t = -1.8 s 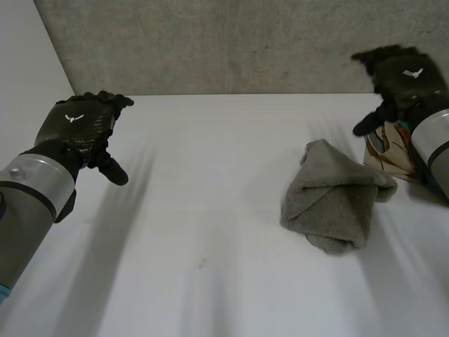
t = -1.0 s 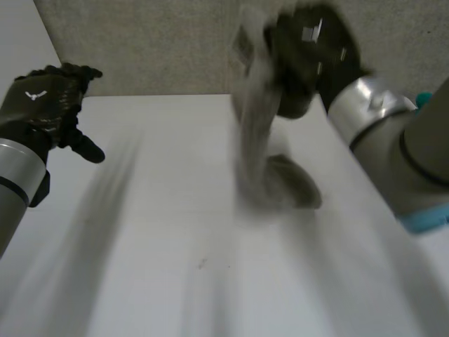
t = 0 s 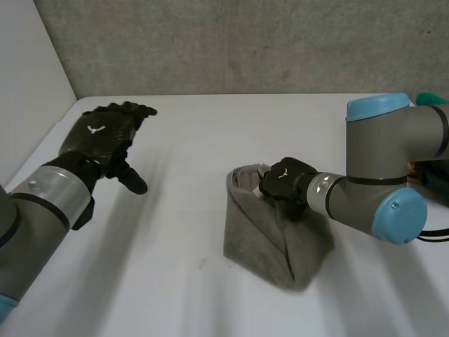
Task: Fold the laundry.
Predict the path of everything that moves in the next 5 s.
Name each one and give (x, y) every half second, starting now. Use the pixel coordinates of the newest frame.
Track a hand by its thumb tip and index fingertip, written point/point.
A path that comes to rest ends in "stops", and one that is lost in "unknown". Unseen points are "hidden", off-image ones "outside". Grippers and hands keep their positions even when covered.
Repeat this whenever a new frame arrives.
gray towel: (276, 226) (268, 177) (263, 149) (244, 184) (228, 212) (228, 212) (228, 212) (224, 209) (209, 190) (187, 151) (175, 152)
left robot hand: (143, 190)/(155, 112) (187, 194)/(207, 131) (198, 131)/(199, 118) (176, 193)/(185, 150) (150, 243)/(167, 178) (120, 239)/(140, 184) (131, 226)/(146, 192) (133, 192)/(138, 178) (116, 126)/(120, 117) (105, 58)/(107, 47) (110, 40)/(111, 27)
right robot hand: (275, 202)/(262, 188) (263, 126)/(246, 107) (291, 88)/(274, 63) (304, 174)/(277, 134) (316, 235)/(281, 185) (315, 210)/(283, 167) (295, 223)/(263, 185) (300, 210)/(268, 172) (286, 176)/(259, 147) (288, 225)/(244, 188) (266, 223)/(219, 173)

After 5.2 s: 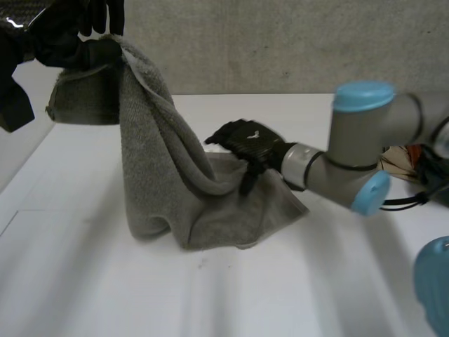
gray towel: (172, 165) (165, 116) (207, 172) (228, 197) (225, 195) (220, 192) (212, 184) (198, 116) (200, 99) (227, 156) (239, 189)
left robot hand: (114, 48)/(117, 33) (76, 46)/(74, 32) (135, 168)/(137, 155) (126, 198)/(128, 188) (120, 199)/(121, 188) (110, 186)/(111, 176) (106, 177)/(107, 167) (69, 90)/(73, 82) (73, 107)/(81, 77) (137, 194)/(148, 133) (167, 185)/(180, 136)
right robot hand: (244, 192)/(206, 142) (258, 60)/(248, 39) (293, 201)/(281, 181) (328, 192)/(289, 146) (313, 183)/(284, 159) (323, 170)/(302, 151) (297, 167)/(268, 139) (300, 73)/(288, 54) (310, 102)/(295, 77) (276, 143)/(253, 117) (246, 122)/(218, 94)

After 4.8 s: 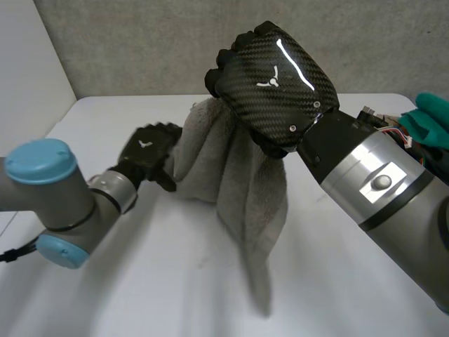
gray towel: (235, 184) (244, 196) (247, 198) (233, 162) (202, 172) (152, 146) (140, 137) (133, 154) (177, 152) (188, 102) (144, 25)
left robot hand: (173, 188)/(185, 132) (157, 181)/(172, 142) (180, 187)/(188, 166) (138, 127)/(141, 113) (115, 133)/(120, 121) (85, 88)/(91, 73) (75, 77)/(82, 65) (75, 79)/(84, 67) (67, 106)/(73, 92) outside outside
right robot hand: (242, 119)/(214, 91) (251, 125)/(225, 98) (244, 129)/(217, 103) (295, 110)/(279, 91) (311, 124)/(300, 110) (313, 86)/(304, 60) (278, 126)/(262, 84) (225, 186)/(213, 155) (297, 115)/(288, 98) outside outside

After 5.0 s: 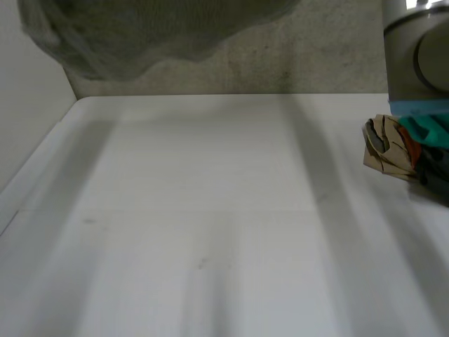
gray towel: (144, 25) (202, 163) (196, 177) (196, 177) (196, 177) (196, 177) (208, 197) (223, 221) (225, 201) (225, 194) (224, 196)
left robot hand: outside (115, 199)/(123, 187) (86, 244)/(103, 192) (84, 236)/(97, 201) (83, 237)/(96, 208) (82, 242)/(96, 213) (69, 260)/(82, 238) (59, 265)/(70, 250) (93, 183)/(102, 167) (98, 172)/(115, 133) (106, 194)/(127, 138)
right robot hand: outside (318, 180)/(309, 166) (332, 185)/(325, 173) (330, 188)/(323, 176) (331, 188)/(324, 176) (332, 189)/(325, 177) (353, 224)/(337, 209) (375, 252)/(351, 235) (347, 176)/(332, 160) (347, 165)/(330, 125) (358, 193)/(346, 160)

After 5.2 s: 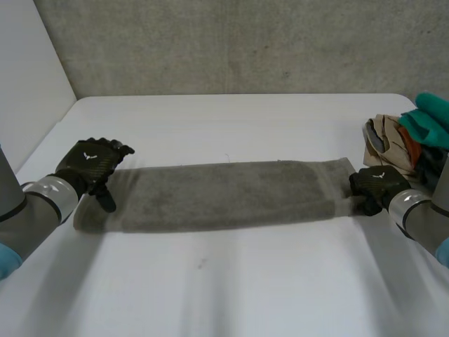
gray towel: (224, 196) (226, 203) (227, 209) (228, 209) (232, 211) (251, 218) (245, 224) (242, 226) (243, 226) (241, 225) (239, 223)
left robot hand: (112, 209)/(133, 152) (105, 207)/(125, 146) (102, 208)/(121, 144) (155, 216)/(182, 149) (185, 222)/(205, 163) (151, 203)/(168, 138) (153, 194)/(169, 123) (200, 223)/(218, 156) (199, 228)/(218, 163) (215, 233)/(257, 158) (237, 240)/(310, 152)
right robot hand: (360, 209)/(354, 191) (262, 219)/(248, 201) (186, 235)/(162, 214) (270, 227)/(240, 167) (293, 241)/(267, 191) (304, 209)/(285, 176) (246, 218)/(223, 181) (265, 232)/(241, 177) (288, 230)/(261, 171) (266, 236)/(242, 184) (235, 246)/(216, 201)

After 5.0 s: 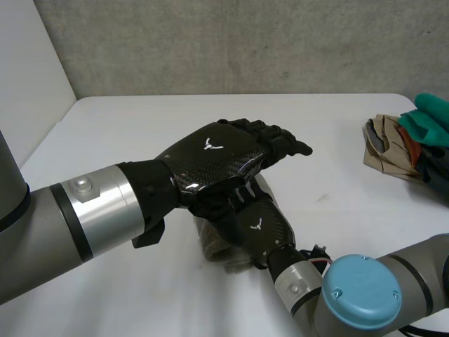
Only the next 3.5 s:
gray towel: (239, 223) (242, 165) (441, 48) (436, 97) (435, 107) (435, 107) hidden (435, 107)
left robot hand: (237, 240)/(310, 152) (231, 222)/(300, 129) (239, 174)/(304, 61) (258, 196)/(329, 85) (229, 149)/(282, 55) (142, 71)/(153, 13) (61, 167)/(66, 90) (4, 243)/(26, 187)
right robot hand: (235, 246)/(216, 201) (249, 183)/(232, 151) outside outside outside outside (350, 130)/(345, 55) (341, 140)/(333, 67)

